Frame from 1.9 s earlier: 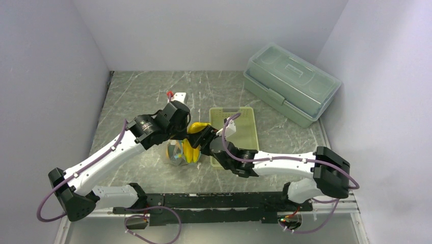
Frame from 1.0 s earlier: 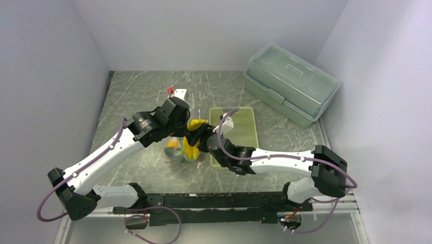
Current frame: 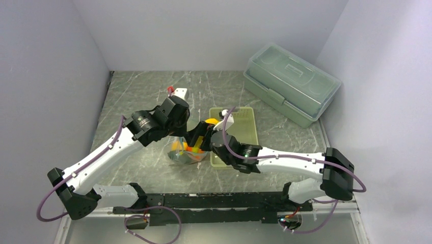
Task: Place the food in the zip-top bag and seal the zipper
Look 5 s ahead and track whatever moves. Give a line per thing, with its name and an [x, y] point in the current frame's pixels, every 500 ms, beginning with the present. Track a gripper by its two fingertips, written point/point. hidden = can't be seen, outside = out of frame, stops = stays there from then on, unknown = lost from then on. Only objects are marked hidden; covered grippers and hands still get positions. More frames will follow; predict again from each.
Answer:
yellow banana bunch: [203, 135] [203, 135] [200, 137] [198, 140] [200, 147] [201, 150] [202, 152] [204, 151] [200, 151] [193, 154] [192, 155]
clear zip-top bag with blue zipper: [186, 147] [187, 148] [188, 148] [187, 148] [188, 146] [188, 148] [189, 149] [192, 149] [195, 145] [195, 145] [191, 145]
yellow-orange pepper: [177, 146] [178, 148] [178, 148] [175, 148] [175, 149] [177, 150] [178, 151] [181, 152] [187, 146] [186, 145] [178, 147]
bumpy green fruit: hidden [188, 141] [188, 141] [188, 140] [189, 138] [190, 140] [191, 141] [194, 140] [196, 133] [191, 131] [186, 133]
round orange fruit: [189, 148] [190, 148] [187, 148] [186, 149] [188, 150] hidden hidden hidden [200, 134] [196, 138] [193, 141]
robot's right gripper: [185, 133]/[201, 135] [189, 131]/[204, 132] [188, 134]/[201, 131] [198, 133]/[212, 128] [208, 134]/[221, 131] [207, 132]/[220, 129] [199, 136]/[211, 132] [211, 136]/[213, 135] [203, 112]/[203, 112] [200, 126]/[200, 126] [204, 129]/[204, 129]

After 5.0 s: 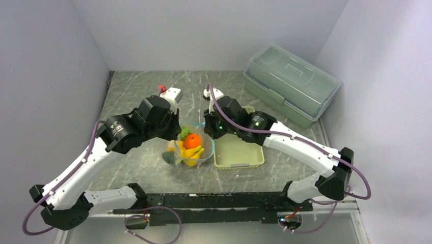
yellow banana bunch: [192, 155] [190, 157] [194, 149] [194, 140] [193, 136] [192, 133] [190, 132] [188, 133] [187, 133] [187, 151] [188, 161]
clear zip-top bag with blue zipper: [190, 145] [191, 146] [191, 141] [191, 133] [189, 129] [186, 128] [182, 128] [183, 132] [190, 139] [191, 153] [192, 163]
dark green avocado: [169, 157] [173, 156] [172, 153] [173, 147] [173, 146] [171, 149] [172, 151] [180, 155] [195, 163] [207, 169] [214, 175]
yellow-orange pepper: [177, 147] [184, 145] [179, 144] [179, 137] [175, 136] [170, 139] [168, 142] [176, 149] [192, 160] [203, 173] [209, 181]
bumpy green fruit: [186, 133] [194, 138] [189, 130] [187, 123] [183, 120] [178, 122] [172, 128] [175, 133] [185, 147] [191, 168] [195, 179]
round orange fruit: [193, 142] [199, 146] [196, 138] [194, 129] [190, 125] [184, 125] [180, 125] [184, 129] hidden hidden hidden
robot's left gripper: [180, 130]/[180, 130] [183, 131]/[183, 131] [182, 126]/[182, 126] [178, 116]/[178, 116] [177, 113]/[177, 113] [174, 116]/[174, 116] [171, 115]/[171, 115] [171, 119]/[173, 118] [167, 122]/[178, 118] [170, 119]/[184, 118] [180, 124]/[192, 133]
robot's right gripper: [205, 130]/[206, 130] [210, 135]/[228, 126] [212, 140]/[228, 129] [198, 157]/[212, 144] [180, 158]/[198, 146] [174, 145]/[189, 139] [180, 139]/[186, 138] [188, 138]/[189, 138] [189, 139]/[190, 139] [195, 147]/[195, 146] [199, 158]/[199, 156]

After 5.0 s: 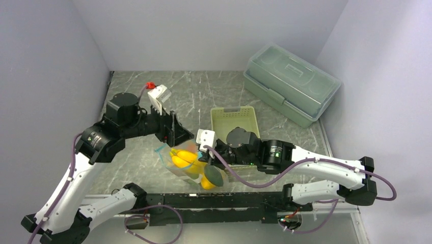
dark green avocado: [214, 175] [217, 171] [218, 172] [217, 169] [215, 164] [217, 161] [219, 163] [217, 168] stops
yellow-orange pepper: [209, 181] [212, 179] [213, 182] [213, 180] [212, 176] [212, 173] [213, 173] [210, 177] stops
robot's left gripper: [182, 125]/[194, 135] [195, 133]/[201, 147] [203, 135]/[203, 151] [202, 142]/[199, 159] [200, 146]/[199, 161] [197, 150]/[199, 157] [197, 152]/[197, 152] [196, 156]/[196, 156] stops
robot's right gripper: [199, 158]/[200, 156] [201, 155]/[201, 153] [202, 159]/[202, 158] [198, 150]/[198, 149] [200, 146]/[200, 145] [204, 144]/[204, 143] [208, 149]/[210, 141] [215, 158]/[219, 136] [209, 158]/[211, 140] [207, 152]/[207, 147] [208, 150]/[208, 150]

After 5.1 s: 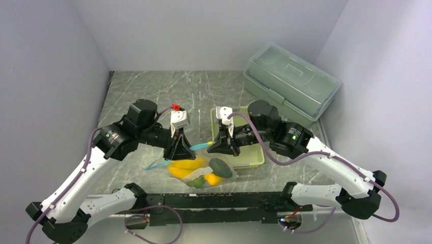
yellow banana bunch: [187, 167] [194, 165] [195, 163] [193, 162] [192, 162] [191, 161] [191, 160] [191, 160] [192, 160] [196, 160] [203, 159]
clear zip-top bag with blue zipper: [196, 166] [201, 166] [202, 168] [200, 167] [199, 167] [198, 167] [198, 166] [198, 166] [199, 166] [204, 165] [212, 164]
dark green avocado: [220, 168] [225, 170] [223, 176] [220, 176] [219, 176] [218, 176] [218, 175] [219, 175] [220, 174] [224, 173] [232, 171]
yellow-orange pepper: [213, 178] [218, 178] [217, 182] [214, 182] [213, 182] [212, 182] [212, 181] [213, 182] [214, 181] [219, 179] [229, 178]
bumpy green fruit: [196, 181] [204, 179] [203, 181] [201, 180] [200, 180] [199, 180] [199, 179] [199, 180] [201, 179] [206, 177] [214, 177]
robot's left gripper: [195, 154]/[196, 157] [198, 144]/[198, 154] [204, 137]/[205, 149] [207, 138]/[206, 148] [208, 141]/[207, 148] [207, 143]/[206, 148] stops

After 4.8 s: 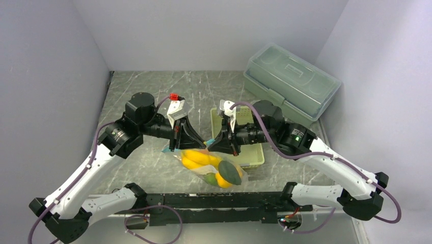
yellow banana bunch: [201, 159] [206, 160] [215, 160] [218, 155] [222, 149] [224, 142] [226, 137] [227, 130] [229, 116] [225, 125] [220, 134]
clear zip-top bag with blue zipper: [209, 164] [217, 162] [226, 158] [229, 155] [235, 149] [239, 141] [241, 135] [241, 132] [240, 128] [238, 130] [233, 136]
dark green avocado: [229, 173] [237, 168] [247, 161] [250, 157] [255, 153] [255, 145] [258, 139] [257, 137] [252, 136] [252, 138] [247, 143]
yellow-orange pepper: [226, 179] [234, 175] [247, 169] [250, 166] [256, 161] [260, 154] [263, 150] [262, 149] [258, 150] [259, 151] [254, 155]
bumpy green fruit: [212, 178] [219, 176] [232, 173] [235, 170] [239, 167] [241, 160] [243, 157] [242, 153] [238, 146] [237, 151] [235, 156]
round orange fruit: hidden hidden hidden hidden [229, 160] [230, 153] [231, 149] [230, 143] [230, 132] [228, 139] [225, 147]
robot's left gripper: [206, 145]/[206, 145] [205, 146]/[205, 146] [204, 147]/[204, 147] [203, 144]/[203, 144] [199, 143]/[199, 143] [194, 142]/[194, 142] [191, 142]/[191, 142] [190, 141]/[191, 141] [184, 144]/[189, 152] [182, 138]/[189, 150] [181, 129]/[190, 143]
robot's right gripper: [208, 148]/[208, 148] [214, 145]/[214, 145] [218, 138]/[218, 138] [222, 132]/[222, 132] [230, 123]/[230, 123] [236, 114]/[236, 113] [241, 105]/[241, 105] [240, 104]/[241, 104] [244, 97]/[244, 97] [241, 99]/[242, 99] [226, 113]/[227, 113]

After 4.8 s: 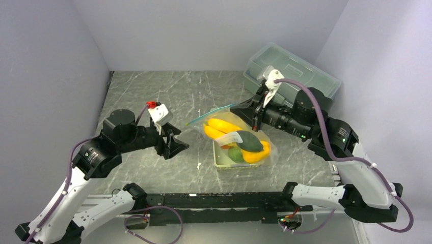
yellow banana bunch: [223, 130] [213, 143] [202, 147] [198, 147] [196, 145] [195, 144] [188, 139] [174, 128] [170, 119] hidden [165, 131]
clear zip-top bag with blue zipper: [236, 133] [228, 142] [217, 146] [211, 145] [209, 143] [207, 140] [199, 135] [185, 118] [175, 111] [169, 110] [167, 118]
dark green avocado: [250, 141] [240, 149] [229, 150] [224, 148] [222, 146] [221, 144] [214, 136] [198, 117] hidden hidden hidden
yellow-orange pepper: [257, 153] [249, 158] [237, 159] [232, 157] [231, 154] [229, 151] [220, 143] [202, 125] hidden hidden hidden
bumpy green fruit: [237, 154] [230, 162] [219, 165] [214, 163] [212, 160] [210, 157] [201, 150] [186, 135] hidden hidden hidden
round orange fruit: [227, 144] [220, 154] [208, 158] [204, 157] [203, 154] [201, 152] [193, 146] [176, 133] hidden hidden hidden
robot's left gripper: [181, 132]/[189, 145] [182, 125]/[191, 139] [189, 124]/[196, 141] [192, 130]/[197, 145] [196, 135]/[197, 138] [198, 136]/[198, 136] [193, 132]/[193, 132] [180, 115]/[180, 115] [167, 103]/[167, 103] [157, 103]/[157, 103] [164, 113]/[164, 113]
robot's right gripper: [231, 108]/[231, 107] [219, 120]/[219, 120] [206, 125]/[206, 125] [200, 121]/[200, 121] [199, 120]/[199, 120] [201, 118]/[202, 117] [213, 113]/[221, 99] [219, 120]/[229, 107] [226, 128]/[237, 116] [228, 132]/[239, 120] [232, 134]/[242, 122]

